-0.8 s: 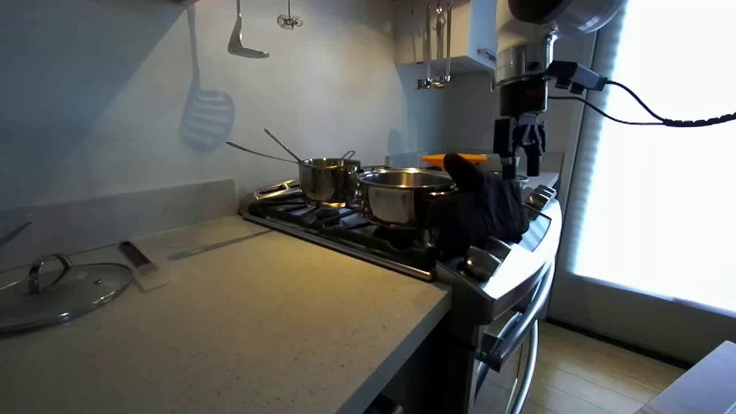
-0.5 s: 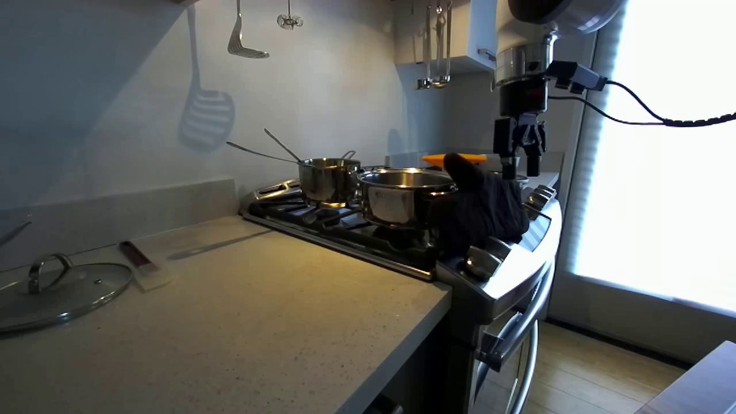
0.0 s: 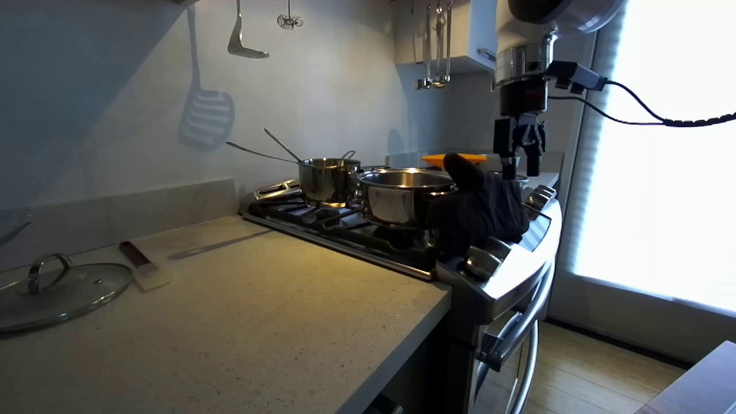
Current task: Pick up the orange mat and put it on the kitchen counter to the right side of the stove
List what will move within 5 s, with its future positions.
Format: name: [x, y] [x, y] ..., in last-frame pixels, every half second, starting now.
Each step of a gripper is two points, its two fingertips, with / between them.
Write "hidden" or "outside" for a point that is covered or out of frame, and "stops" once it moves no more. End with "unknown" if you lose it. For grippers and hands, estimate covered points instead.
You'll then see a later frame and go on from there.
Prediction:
orange mat: [454, 160] [454, 160] [454, 160] [454, 160] [454, 160] [454, 160] [454, 160] [454, 160] [454, 160] [456, 154] [460, 142]
gripper: [532, 177]/[511, 181] [532, 177]/[511, 181] [525, 168]/[503, 170] [510, 129]/[485, 120] [517, 133]/[496, 110] [519, 150]/[502, 123] [518, 152]/[500, 126] [501, 161]/[485, 134] [491, 166]/[480, 138] [482, 159]/[478, 146] [476, 148]/[475, 147]

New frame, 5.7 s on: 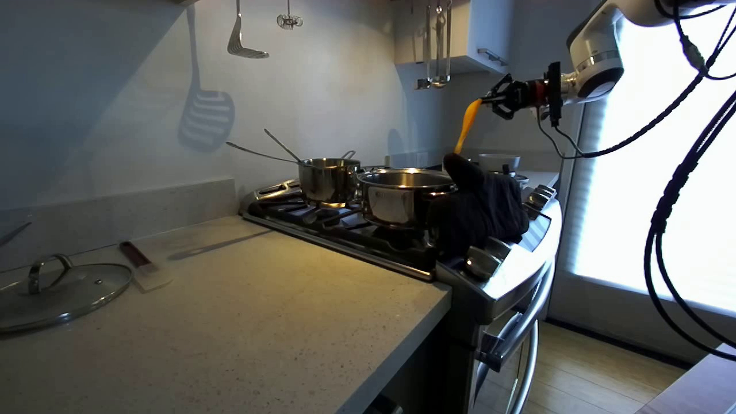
orange mat: [466, 127] [485, 119] [500, 139] [497, 152] [490, 162] [486, 169] [492, 175] [505, 179] stops
gripper: [477, 106]/[477, 104] [497, 96]/[497, 95] [508, 117]/[508, 116] [504, 131]/[504, 130] [499, 136]/[498, 135] [499, 169]/[499, 168] [513, 174]/[513, 173] [527, 172]/[527, 171] [527, 178]/[521, 172] [533, 159]/[515, 147] [542, 145]/[515, 140]

